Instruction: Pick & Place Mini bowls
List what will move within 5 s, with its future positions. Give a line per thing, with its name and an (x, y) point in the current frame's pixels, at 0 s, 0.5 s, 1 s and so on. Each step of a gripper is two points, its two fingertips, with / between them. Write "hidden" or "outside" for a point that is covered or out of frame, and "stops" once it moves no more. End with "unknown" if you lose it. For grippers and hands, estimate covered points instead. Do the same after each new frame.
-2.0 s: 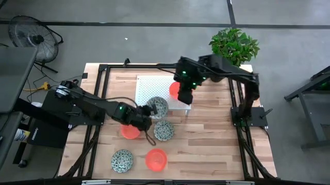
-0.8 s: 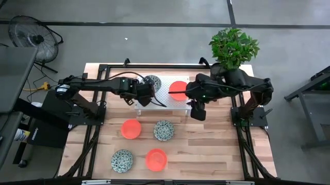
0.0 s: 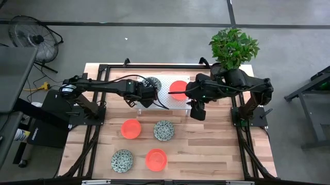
robot's left gripper: (144, 91)/(144, 92) (145, 91)/(142, 94) (147, 86)/(143, 89) (143, 87)/(139, 90) (129, 87)/(126, 90) (120, 95)/(118, 99) (121, 102)/(119, 106) (114, 98)/(112, 103) (111, 98)/(110, 102) stops
robot's right gripper: (187, 103)/(188, 98) (187, 103)/(188, 98) (187, 104)/(188, 98) (187, 104)/(188, 98) (187, 107)/(188, 101) (182, 124)/(182, 117) (173, 138)/(171, 133) (170, 140)/(168, 136) stops

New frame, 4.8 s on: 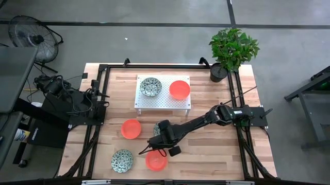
green patterned bowl: (164, 131) (164, 129) (163, 129) (160, 121) (158, 104) (155, 89) (154, 84) (152, 81) (150, 84) stops
robot's right gripper: (169, 140)/(168, 136) (168, 137)/(168, 137) (167, 140)/(167, 140) (164, 133)/(164, 133) (162, 116)/(162, 116) (162, 95)/(162, 95) (161, 90)/(161, 90) (161, 88)/(161, 88) (159, 91)/(159, 91) stops

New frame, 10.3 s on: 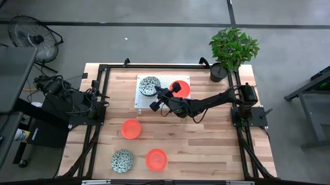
robot's right gripper: (155, 87)/(155, 87) (153, 87)/(153, 87) (152, 89)/(152, 89) (152, 88)/(152, 88) (151, 92)/(151, 92) (147, 109)/(147, 109) (150, 129)/(150, 129) (155, 144)/(155, 144) (157, 150)/(157, 147) (162, 153)/(161, 146) (169, 152)/(167, 145)

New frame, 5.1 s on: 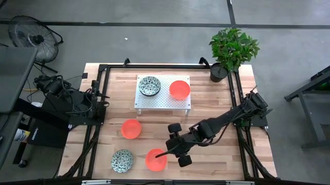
red plastic bowl: (156, 160) (156, 160) (156, 160) (156, 160) (157, 157) (161, 149) (164, 142) (173, 115) (179, 92) (181, 84) (180, 85)
robot's right gripper: (169, 153)/(167, 146) (171, 158)/(167, 153) (171, 162)/(166, 158) (169, 164)/(164, 161) (168, 163)/(165, 162) (165, 160)/(165, 160) (168, 152)/(168, 152) (177, 126)/(177, 126) (181, 102)/(181, 102) (183, 94)/(183, 94) (183, 95)/(183, 95)

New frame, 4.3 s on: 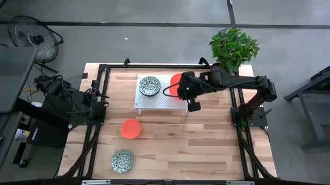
robot's left gripper: (110, 98)/(109, 102) (110, 98)/(109, 102) (110, 98)/(109, 102) (110, 98)/(109, 102) (110, 98)/(109, 102) (110, 98)/(109, 102) (110, 98)/(109, 102) (110, 98)/(109, 102) (110, 98)/(109, 102) (111, 102)/(110, 107) (114, 120)/(112, 124)
robot's right gripper: (182, 95)/(182, 95) (182, 94)/(182, 94) (182, 96)/(182, 96) (182, 97)/(182, 97) (183, 97)/(182, 94) (183, 95)/(182, 90) (189, 94)/(188, 88) (195, 114)/(194, 108) (196, 124)/(196, 118) (194, 135)/(193, 129) (196, 139)/(196, 133)

